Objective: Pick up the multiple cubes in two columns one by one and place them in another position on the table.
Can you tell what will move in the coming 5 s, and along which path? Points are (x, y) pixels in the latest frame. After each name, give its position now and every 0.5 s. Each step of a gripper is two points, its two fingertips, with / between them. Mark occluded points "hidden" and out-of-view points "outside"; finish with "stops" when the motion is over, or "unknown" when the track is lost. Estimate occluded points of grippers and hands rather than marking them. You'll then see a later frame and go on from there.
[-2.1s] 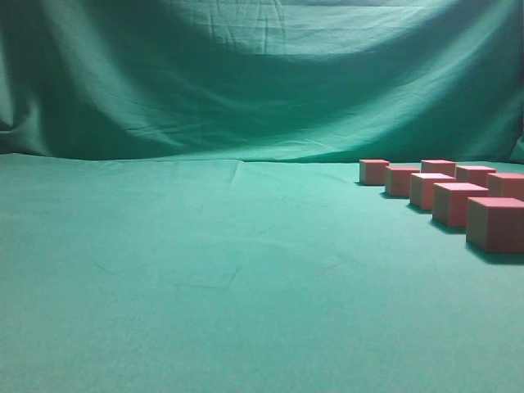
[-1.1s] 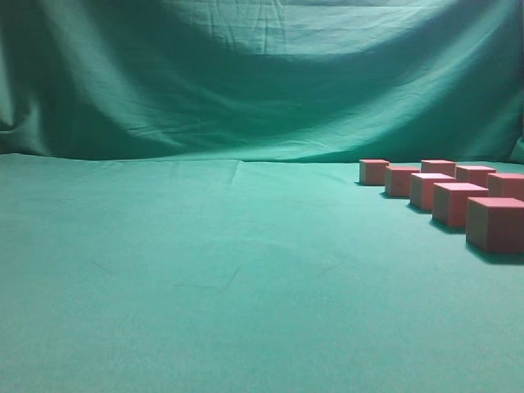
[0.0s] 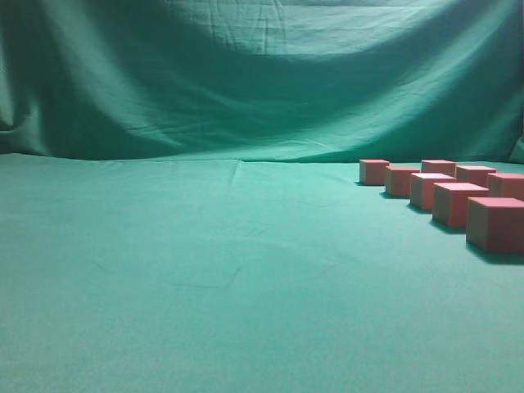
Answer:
pink cube: (498, 224) (498, 224) (498, 224) (498, 224) (498, 224) (498, 224) (504, 218) (475, 180) (366, 113) (346, 132) (334, 158)
black gripper: outside outside outside outside outside (463, 184)/(522, 178) (468, 215)/(522, 207) (458, 184)/(486, 179) (349, 117)/(381, 112) (321, 119)/(362, 114) (300, 128)/(351, 122)

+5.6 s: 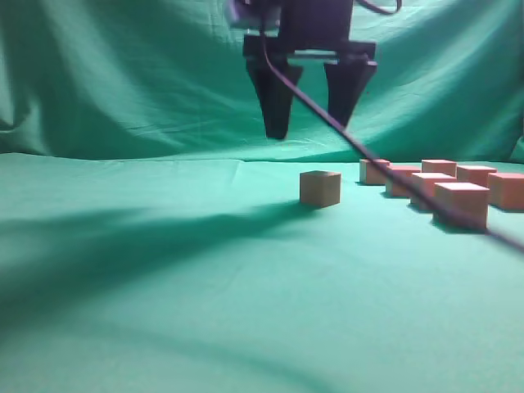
pink cube: hidden hidden hidden hidden hidden (434, 20) (312, 75) (269, 136) (268, 166) (274, 181) (277, 183)
black gripper: (277, 138)/(338, 132) outside outside outside outside (412, 34)/(454, 26) (300, 85)/(323, 80) (261, 146)/(277, 142) (261, 176)/(276, 172) (267, 192)/(281, 187) (268, 196)/(284, 190)

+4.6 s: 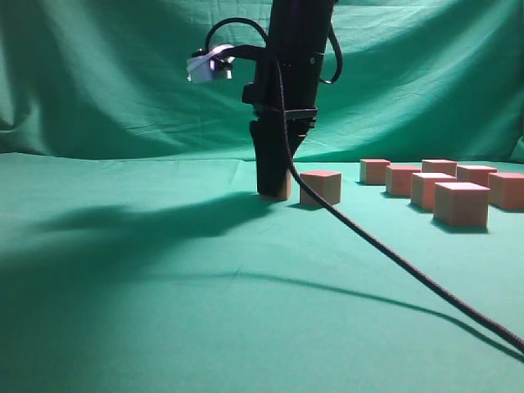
pink cube: (460, 205) (460, 205) (460, 205) (460, 205) (460, 205) (460, 205) (464, 205) (439, 198) (348, 179) (257, 160) (220, 163)
black gripper: (269, 195)/(282, 190) (265, 197)/(285, 189) (308, 171)/(333, 161) (393, 119)/(418, 113) (479, 67)/(504, 65) (463, 116)/(518, 118) (435, 184)/(505, 186) (410, 205)/(459, 199) (322, 185)/(366, 182) (234, 166)/(273, 165) (199, 168)/(235, 169)

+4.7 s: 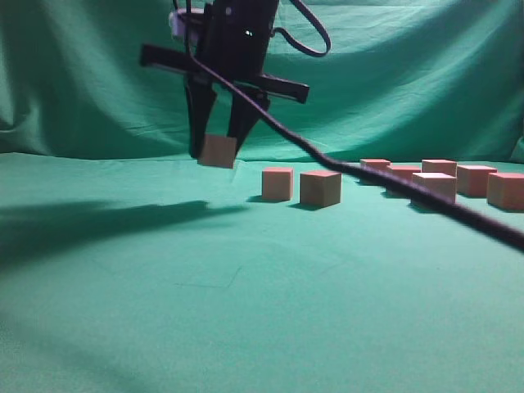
pink cube: (217, 151) (222, 171) (225, 184) stops
pink cube: hidden hidden hidden hidden hidden hidden hidden hidden hidden (504, 97) (304, 58)
black gripper: (195, 157)/(232, 158) (202, 177)/(237, 178) (198, 163)/(237, 166) (179, 96)/(231, 104) (161, 30)/(225, 43) outside outside (522, 175)/(522, 175) (522, 203)/(522, 201) (493, 136)/(522, 131) (278, 68)/(326, 68)

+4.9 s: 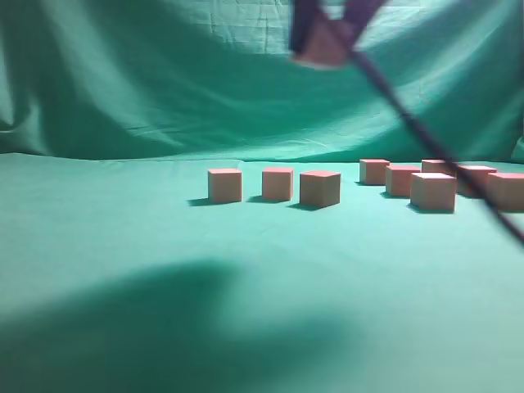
pink cube: (323, 44) (205, 128) (180, 163) (183, 185) (188, 191) stops
black gripper: (296, 54)/(345, 54) (181, 140)/(227, 144) (157, 173)/(200, 178) (160, 194)/(203, 197) (166, 201)/(208, 203) outside outside outside (430, 67)/(513, 60) (412, 144)/(488, 143) (414, 183)/(470, 180)

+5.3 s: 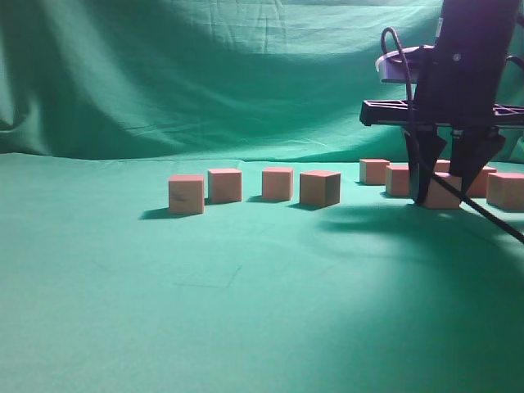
pink cube: (439, 191) (402, 79) (289, 113) (223, 147) (218, 181) (214, 201) stops
black gripper: (418, 202)/(460, 196) (377, 89)/(422, 89) (262, 123)/(308, 126) (196, 158)/(242, 161) (193, 195)/(237, 193) (186, 216)/(238, 212) (179, 193)/(248, 190) (182, 137)/(258, 134) outside (504, 137)/(522, 137) (489, 176)/(522, 176)

